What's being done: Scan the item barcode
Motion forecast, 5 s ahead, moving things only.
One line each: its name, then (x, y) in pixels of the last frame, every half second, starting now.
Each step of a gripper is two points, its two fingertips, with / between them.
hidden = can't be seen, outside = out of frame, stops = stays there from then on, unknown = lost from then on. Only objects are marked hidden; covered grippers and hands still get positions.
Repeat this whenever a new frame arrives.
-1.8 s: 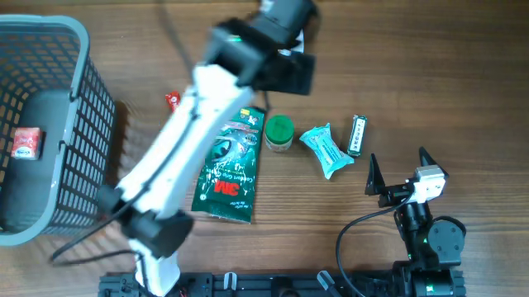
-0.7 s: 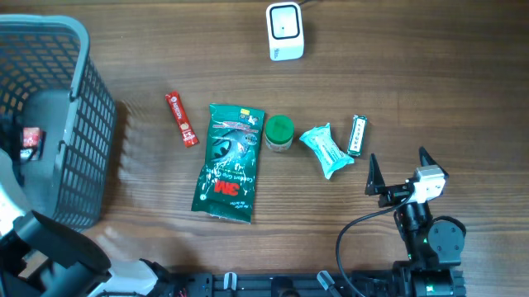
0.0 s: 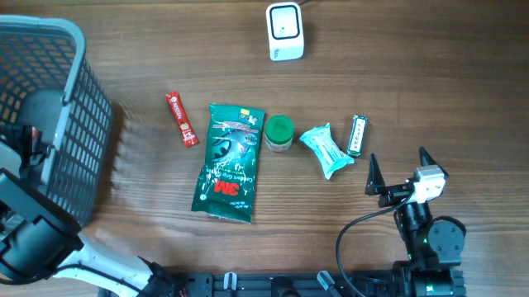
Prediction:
small red packet: (27, 142) (26, 144) (106, 121) (210, 129) (299, 168) (305, 178) stops
robot's left gripper: (18, 173)/(20, 139) (21, 154)/(21, 154) (2, 128)/(2, 128) (222, 137)/(223, 137) (298, 171)/(302, 170) (146, 26)/(202, 7) outside/(44, 4) outside outside outside outside/(3, 263)

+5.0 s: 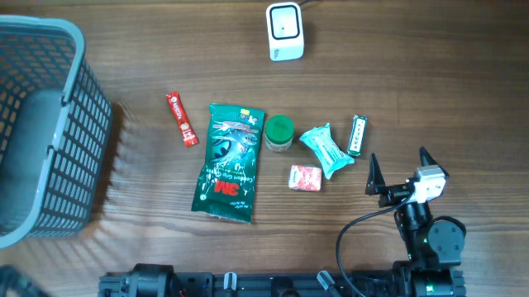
small red packet: (305, 178) (305, 178) (305, 178) (305, 178) (305, 178) (305, 178) (305, 178) (305, 178) (305, 178) (296, 197) (290, 195)
light teal wipes packet: (326, 150) (326, 150) (326, 150) (326, 150) (326, 150) (326, 150) (326, 150) (326, 150) (326, 150) (317, 161) (313, 163)
robot's left gripper: outside/(3, 263) (124, 159)/(169, 156) (141, 168)/(185, 167) (162, 162)/(205, 175) stops
robot's right gripper: (373, 154)/(419, 148) (373, 154)/(419, 148) (373, 154)/(419, 148) (373, 154)/(419, 148) (373, 152)/(419, 143) (351, 131)/(386, 127) (304, 159)/(326, 174) (309, 168)/(335, 179) (308, 169)/(329, 177) (300, 188)/(301, 189) (309, 188)/(311, 189)

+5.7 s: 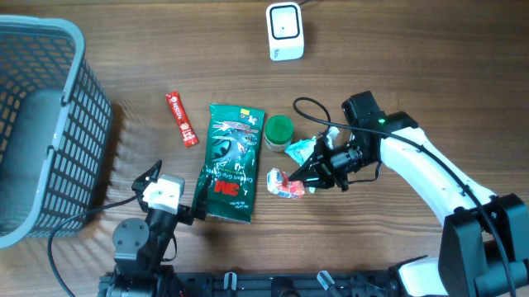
small red packet: (285, 183) (301, 101) (295, 57) (293, 22) (342, 10) (444, 37) (508, 110) (521, 125) stops
slim green and white gum pack: (357, 135) (357, 135) (357, 135) (357, 135) (357, 135) (357, 135) (357, 135) (357, 135) (357, 135) (349, 138) (335, 139)
robot's right gripper: (293, 180)/(294, 182) (314, 91)/(316, 92) (303, 46)/(305, 47) (301, 6)/(303, 6) (310, 14)/(312, 15) (514, 54)/(515, 56) (521, 63)/outside (341, 95)/(375, 112) (344, 126)/(380, 135) (352, 131)/(366, 134) (323, 143)/(329, 144)

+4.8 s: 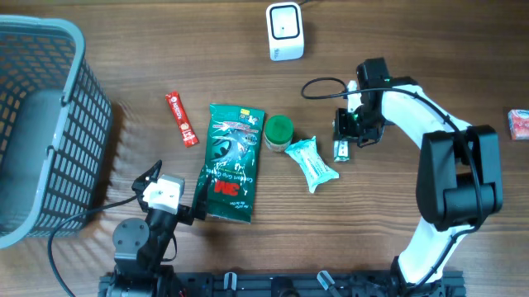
slim green and white gum pack: (341, 141) (325, 136) (324, 127) (320, 117) hidden (294, 22) (280, 12) (290, 7) (364, 42) (452, 88) hidden
robot's right gripper: (335, 138)/(341, 139) (317, 133)/(323, 134) (316, 118)/(321, 118) (310, 119)/(314, 119) (287, 45)/(294, 41) (289, 17)/(294, 12) (275, 7)/(277, 2) (278, 9)/(280, 4) (450, 30)/(458, 27) (515, 89)/outside (343, 70)/(372, 95)

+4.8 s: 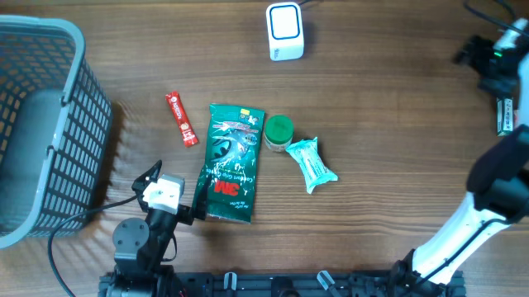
jar with green lid: (279, 133) (279, 133) (279, 133) (284, 136) (285, 130) (284, 129) (283, 128) (281, 132) (286, 143) (302, 133) (292, 106)
robot's right gripper: (444, 57)/(474, 81) (269, 95)/(304, 113) (267, 124)/(300, 133) (266, 133)/(298, 117) (272, 129)/(311, 123) (275, 104)/(298, 135) (270, 115)/(292, 143) (266, 129)/(288, 139) (279, 141)/(301, 149) (288, 144)/(313, 150) (279, 111)/(309, 107)

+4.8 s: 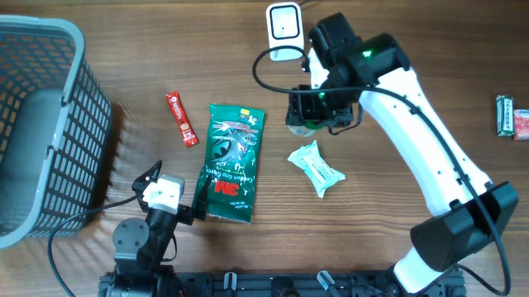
slim green and white gum pack: (505, 116) (505, 116) (505, 116) (505, 116) (505, 116) (505, 116) hidden hidden (515, 120) stops
jar with green lid: (306, 120) (272, 85) hidden hidden (283, 19) hidden hidden (504, 131) (501, 120) stops
light teal wipes packet: (317, 168) (317, 168) (317, 168) (317, 168) (317, 168) (317, 168) (317, 168) (317, 168) (317, 168) (315, 169) (306, 170)
robot's right gripper: (289, 121)/(317, 121) (268, 87)/(296, 82) (277, 25)/(305, 21) (276, 21)/(301, 16) (277, 17)/(302, 13) (331, 17)/(357, 18) (444, 84)/(468, 95) (502, 114)/(523, 139) (527, 32)/outside (312, 154)/(350, 156) (307, 177)/(329, 164)

